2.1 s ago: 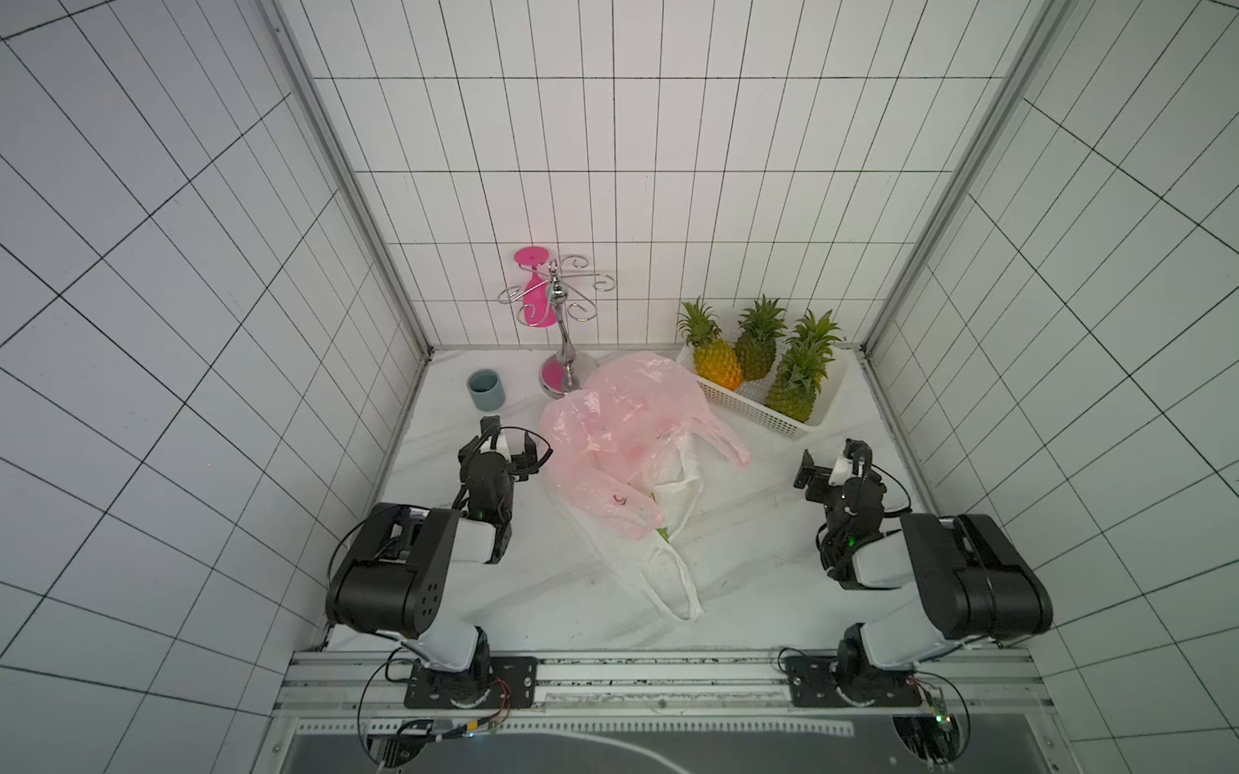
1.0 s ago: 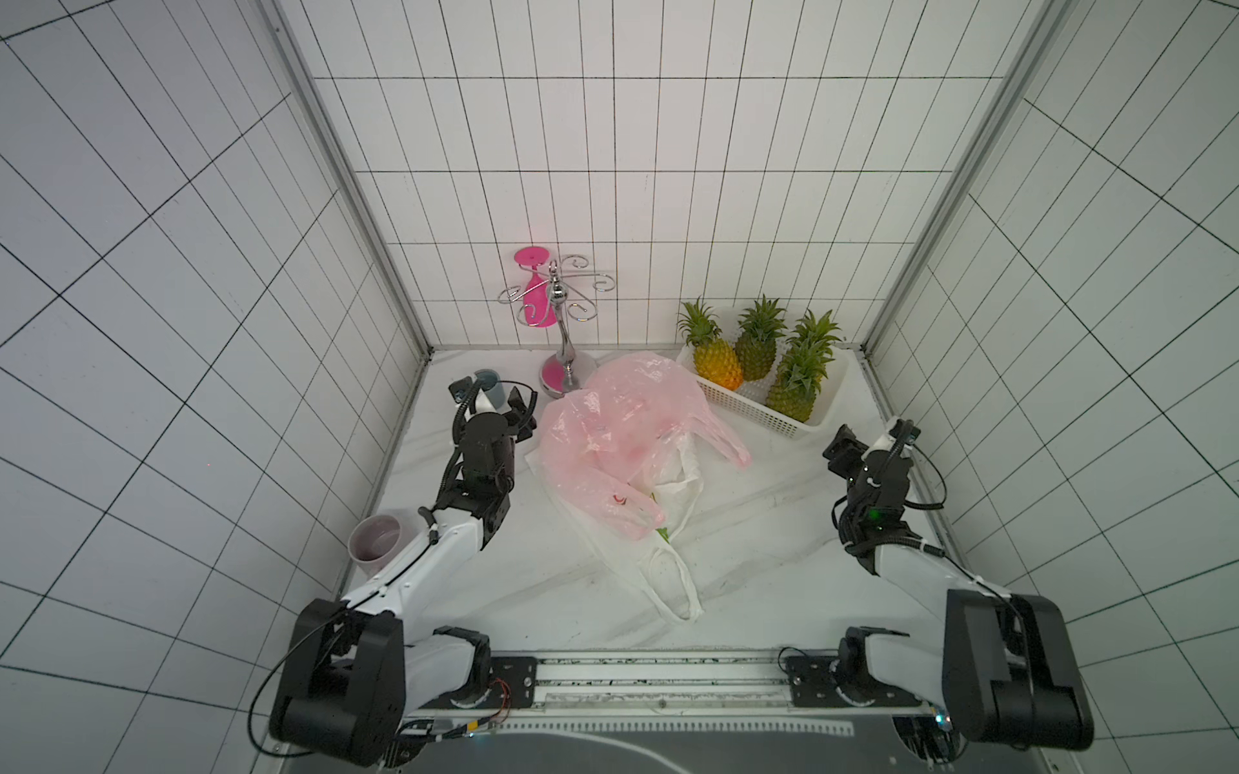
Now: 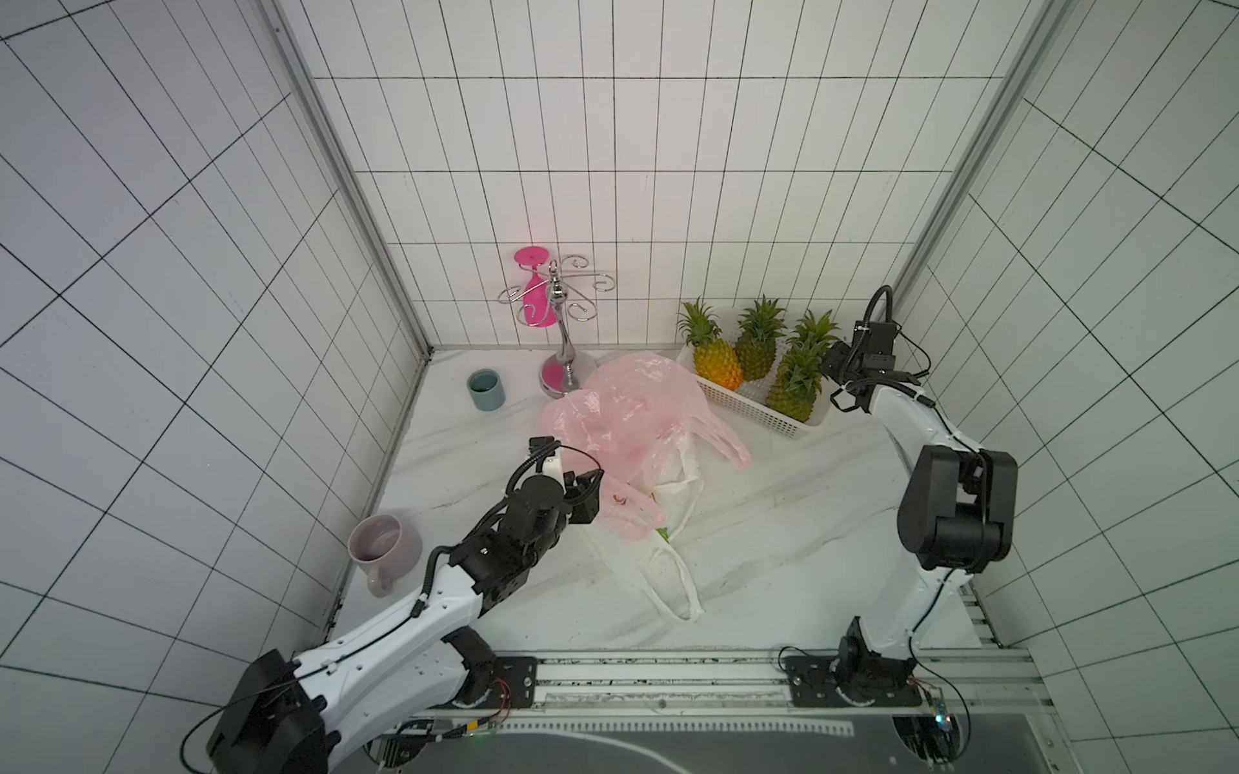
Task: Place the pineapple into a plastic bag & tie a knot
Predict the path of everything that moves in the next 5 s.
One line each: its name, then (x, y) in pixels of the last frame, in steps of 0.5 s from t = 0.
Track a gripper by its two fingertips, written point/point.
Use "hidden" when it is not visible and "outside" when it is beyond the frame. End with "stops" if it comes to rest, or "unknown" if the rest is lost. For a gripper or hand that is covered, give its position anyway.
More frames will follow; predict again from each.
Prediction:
white plastic basket: (763, 387) (763, 387) (763, 388) (770, 397) (792, 413) (807, 424) stops
green pineapple: (796, 381) (796, 381) (796, 383) (798, 400) (805, 429) (811, 443) stops
yellow pineapple: (807, 356) (807, 356) (808, 358) (819, 377) (839, 409) (848, 424) stops
orange pineapple: (712, 350) (712, 350) (713, 351) (723, 356) (743, 366) (755, 373) stops
dark green pineapple: (757, 342) (757, 342) (758, 343) (771, 352) (795, 372) (807, 383) stops
robot's left gripper: (574, 475)/(599, 473) (570, 475)/(595, 473) (572, 478)/(597, 476) (572, 477)/(598, 475) (594, 457)/(622, 459) (635, 463)/(662, 473) (652, 458)/(653, 458) (621, 420)/(622, 420) (632, 430)/(632, 430) (638, 431)/(638, 431) (626, 445)/(651, 458)
robot's right gripper: (832, 356)/(855, 374) (853, 366)/(877, 386) (844, 374)/(864, 393) (847, 402)/(863, 423) (860, 455)/(874, 481) (862, 464)/(883, 496) (784, 445)/(809, 458) (709, 457)/(733, 462) (665, 421)/(685, 430) (651, 402)/(665, 418) (679, 393)/(692, 410)

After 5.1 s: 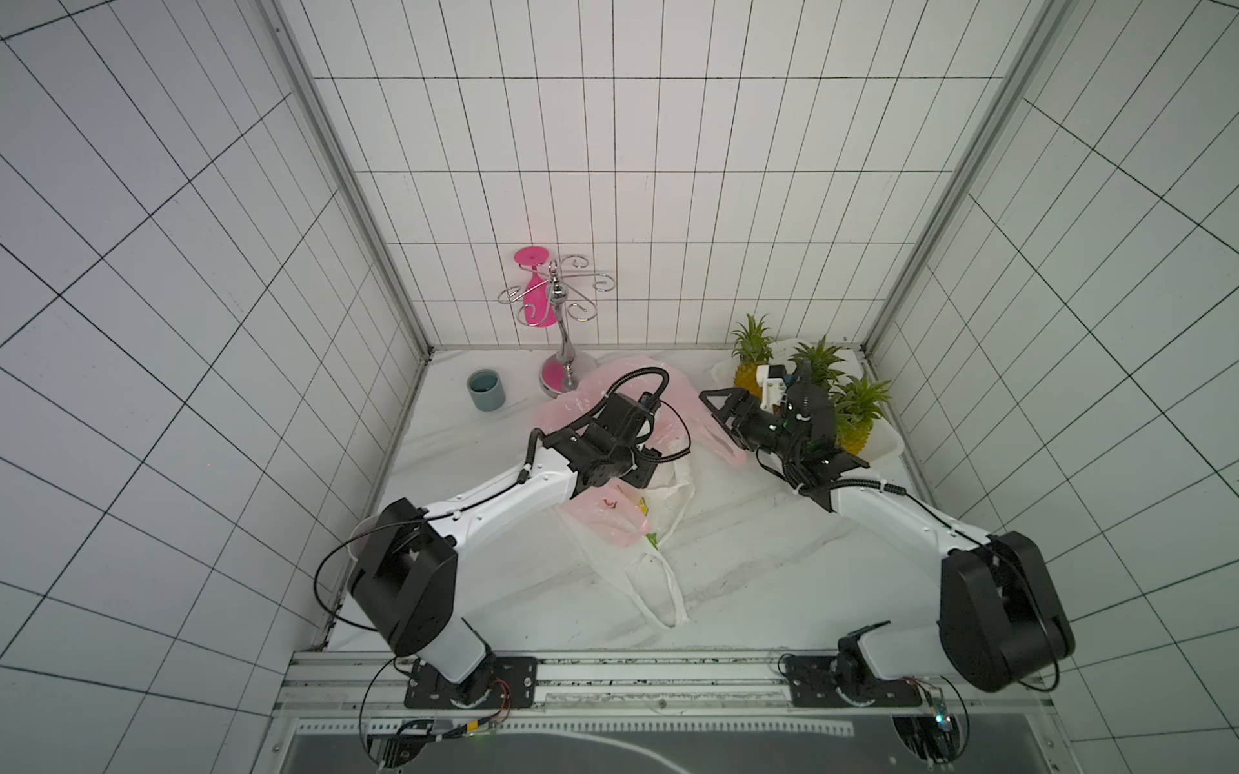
pink plastic bag: (621, 441) (621, 441) (619, 430) (620, 436) (625, 466) (641, 478) (652, 473) (659, 462) (665, 451) stops
robot's left gripper: (631, 451)/(655, 464) (624, 449)/(649, 463) (625, 432)/(625, 432) (619, 385)/(619, 385) (629, 423)/(629, 423) (646, 458)/(646, 458) (662, 416)/(662, 416) (672, 410)/(673, 410) stops
robot's right gripper: (700, 395)/(712, 413) (725, 400)/(736, 418) (725, 407)/(736, 424) (724, 428)/(741, 438) (683, 448)/(696, 450) (635, 385)/(645, 388) (711, 356)/(740, 364) (793, 355)/(840, 365) (794, 406)/(842, 418) (808, 402)/(818, 405) (823, 386)/(828, 388)

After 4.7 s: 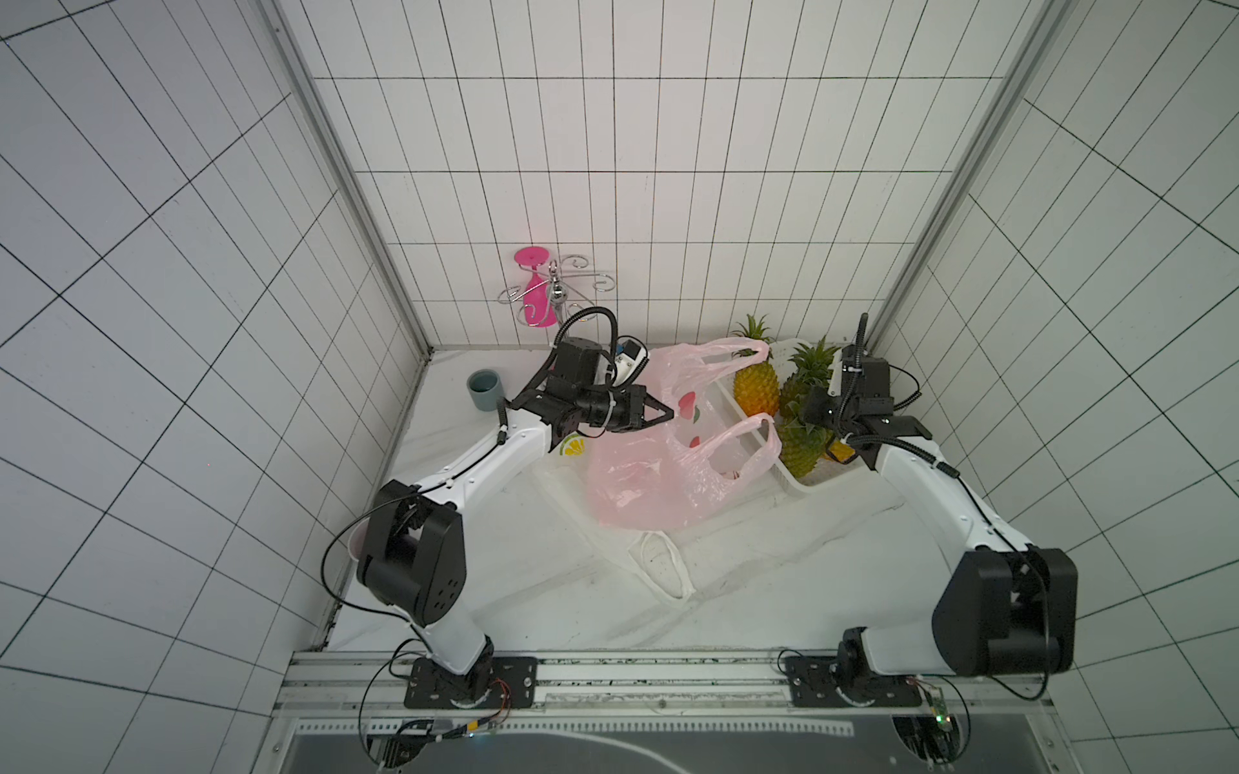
pink plastic bag: (668, 447) (668, 451) (668, 452) (668, 453) (666, 447) (666, 455) (641, 484) (633, 500) (631, 508) stops
white lemon-print plastic bag: (619, 495) (619, 495) (619, 495) (619, 495) (619, 495) (619, 495) (608, 507) (605, 523) stops
green pineapple: (805, 437) (796, 416) (765, 401) (731, 388) (722, 422) (710, 432) (681, 461) (677, 483) (682, 497) (697, 510) (703, 519)
robot's left gripper: (674, 416)/(674, 416) (674, 418)/(674, 418) (672, 423)/(672, 423) (672, 423)/(673, 422) (667, 415)/(667, 415) (687, 417)/(687, 417) (667, 435)/(667, 435) (654, 447)/(654, 447) (661, 459)/(661, 459) (667, 465)/(667, 465) (665, 473)/(665, 473)
robot's right gripper: (809, 400)/(813, 401) (824, 380)/(829, 381) (815, 362)/(819, 363) (781, 340)/(783, 341) (749, 384)/(752, 384) (728, 398)/(730, 400) (682, 437)/(684, 439) (653, 458)/(670, 462) (789, 374)/(826, 386) (851, 394)/(890, 416) (863, 383)/(866, 384)

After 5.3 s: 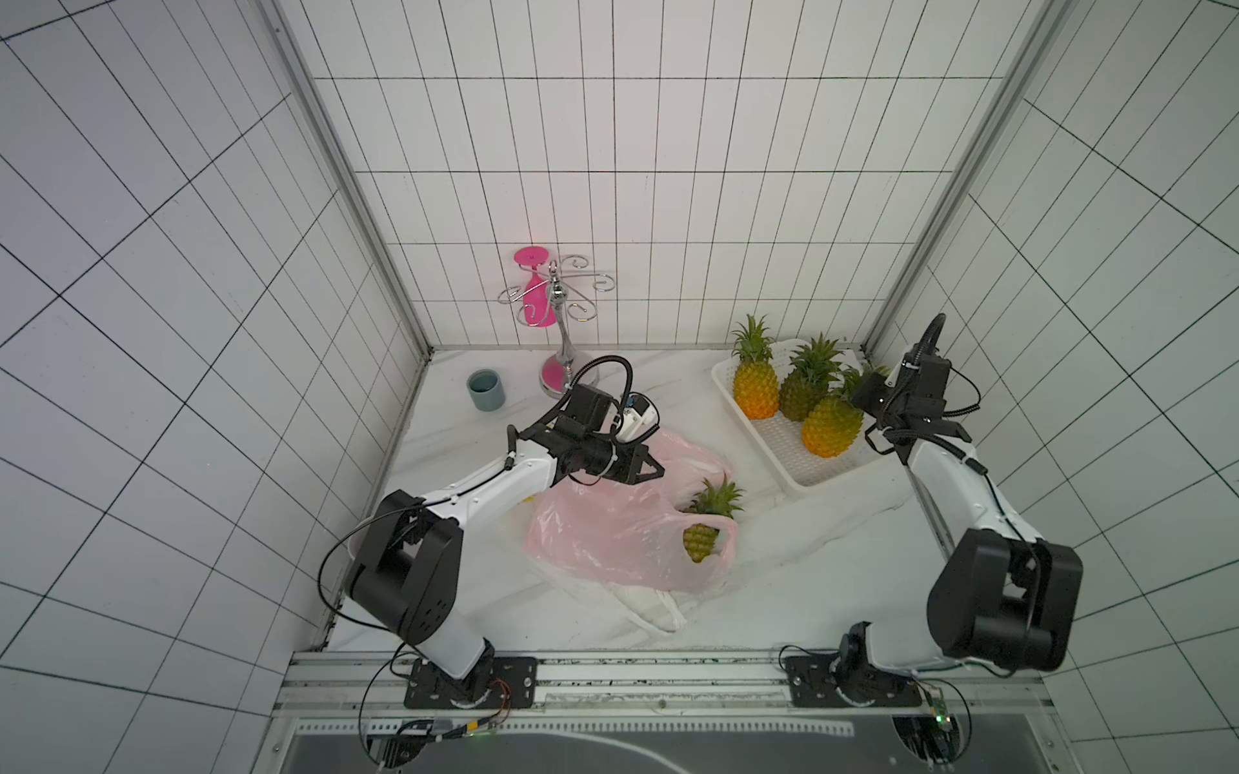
pink plastic bag: (629, 517) (629, 517) (629, 519) (629, 520) (626, 525) (618, 534) (610, 543) (612, 541) (614, 540) (615, 541) (638, 550)
white lemon-print plastic bag: (604, 526) (604, 526) (604, 526) (604, 530) (602, 535) (594, 547) (587, 560) stops
green pineapple: (705, 522) (705, 522) (705, 522) (705, 522) (705, 523) (699, 525) (693, 526) (693, 526) (693, 527) (691, 530) (705, 486)
yellow pineapple: (840, 416) (812, 405) (705, 466) (692, 460) (667, 480) (651, 491) (636, 502) (634, 503) (634, 505) (636, 511) (650, 497)
robot's left gripper: (664, 474)/(664, 474) (663, 474)/(663, 474) (661, 473)/(661, 474) (666, 468)/(666, 468) (665, 464)/(665, 464) (649, 464)/(653, 464) (622, 456)/(640, 460) (628, 416)/(649, 422) (638, 444)/(658, 448) (650, 480)/(658, 480) (680, 425)/(680, 425)
robot's right gripper: (864, 383)/(868, 386) (834, 379)/(837, 381) (735, 434)/(737, 435) (722, 435)/(723, 438) (684, 468)/(686, 470) (655, 475)/(659, 478) (679, 471)/(698, 476) (694, 472)/(717, 479) (709, 518)/(733, 526) (711, 539)/(719, 542) (734, 477)/(735, 478)

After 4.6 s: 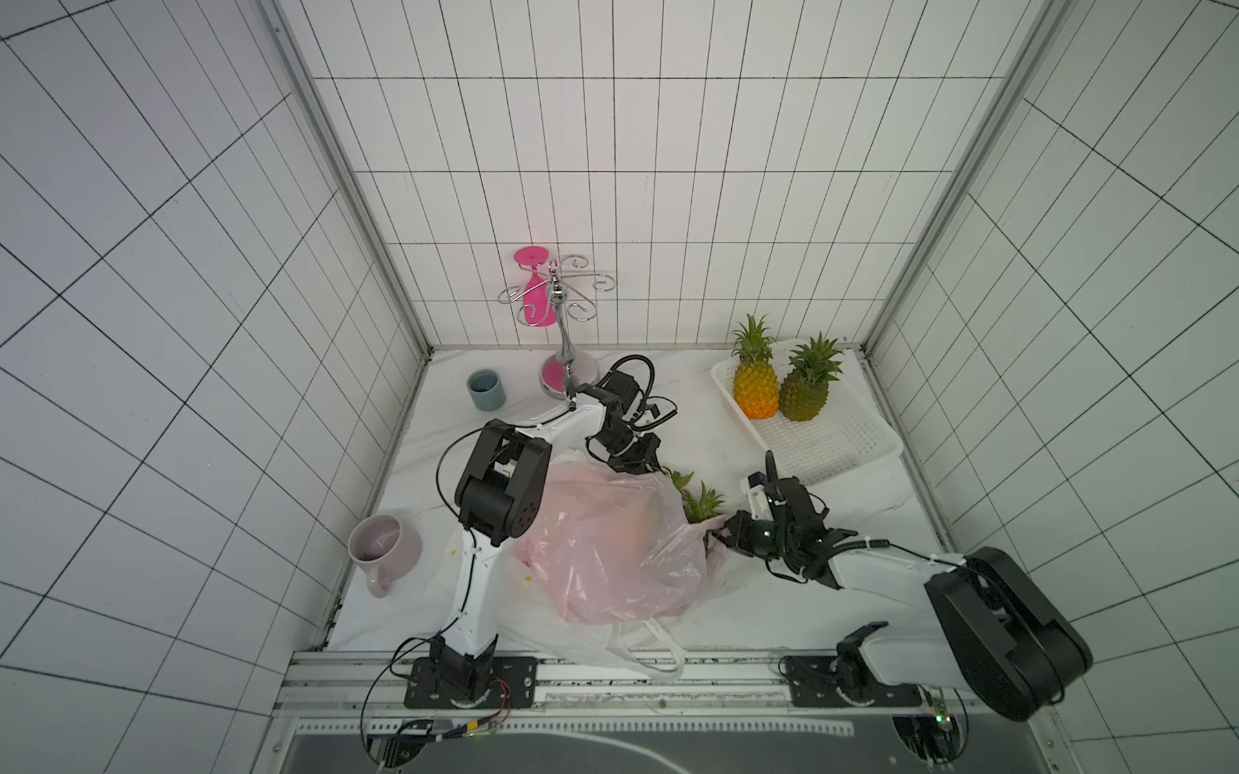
pink plastic bag: (616, 542) (647, 553) (662, 540) (659, 539) (655, 538) (631, 490) (614, 458) stops
white lemon-print plastic bag: (589, 565) (592, 569) (618, 577) (615, 573) (612, 570) (604, 511) (593, 464) stops
green pineapple: (691, 530) (710, 470) (710, 453) (712, 452) (714, 451) (709, 448) (702, 447) (700, 443) stops
yellow pineapple: (637, 513) (654, 491) (656, 478) (661, 475) (665, 473) (670, 439) (676, 419) stops
robot's left gripper: (663, 478)/(663, 478) (681, 398)/(681, 398) (650, 375)/(653, 376) (608, 460)/(624, 458) (641, 472)/(641, 472) (639, 398)/(640, 398) (669, 379)/(670, 379) (639, 368)/(662, 372) (651, 382)/(677, 388) (666, 432)/(692, 439) (671, 432)/(671, 432)
robot's right gripper: (713, 532)/(714, 532) (739, 448)/(740, 448) (744, 411)/(745, 411) (746, 418)/(747, 418) (752, 436)/(753, 436) (756, 438)/(758, 439) (713, 492)/(714, 492) (694, 489)/(718, 489) (734, 433)/(755, 444) (717, 426)/(731, 440) (700, 413)/(715, 428)

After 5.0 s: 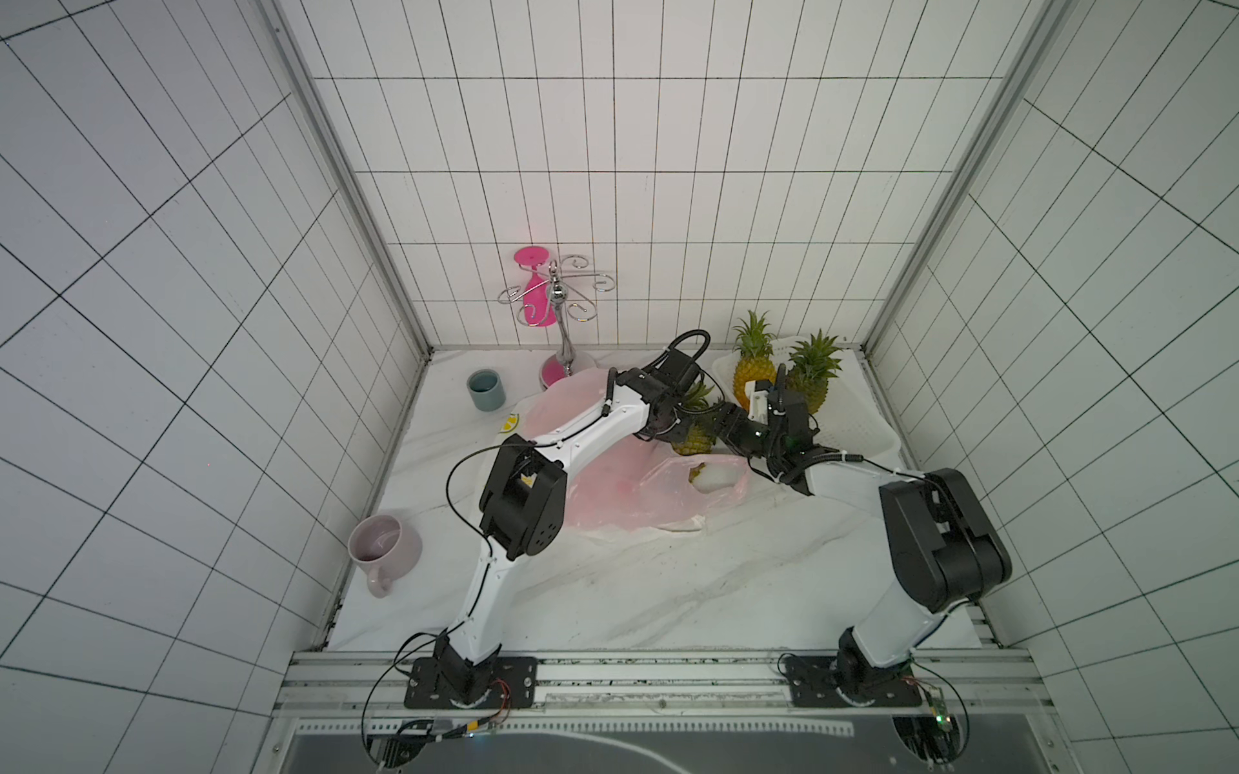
pink plastic bag: (618, 453) (619, 456) (621, 461) (619, 464) (613, 459) (606, 451) (606, 451) (604, 448) (600, 443) (595, 450) (592, 454)
white lemon-print plastic bag: (594, 459) (594, 459) (592, 463) (588, 469) (580, 467) (571, 462) stops
green pineapple: (695, 437) (696, 439) (692, 436) (688, 433) (686, 448) (683, 466) (683, 466) (679, 463) (672, 459) stops
yellow pineapple: (668, 418) (668, 418) (664, 419) (661, 421) (657, 428) (652, 435) (652, 435) (649, 432) (643, 428) stops
robot's left gripper: (671, 432)/(671, 432) (672, 425)/(672, 425) (674, 439)/(674, 439) (678, 431)/(679, 431) (666, 422)/(667, 422) (664, 430)/(665, 430) (665, 434)/(666, 434) (667, 435)/(668, 435) (667, 435)/(667, 435) (653, 434)/(653, 434) (650, 456)/(650, 456)
robot's right gripper: (700, 413)/(715, 428) (702, 425)/(717, 447) (692, 414)/(708, 439) (694, 420)/(695, 422) (690, 453)/(691, 454) (699, 456)/(714, 477) (713, 461)/(733, 481) (696, 445)/(704, 457) (694, 457)/(694, 458) (700, 456)/(709, 474) (699, 451)/(720, 474)

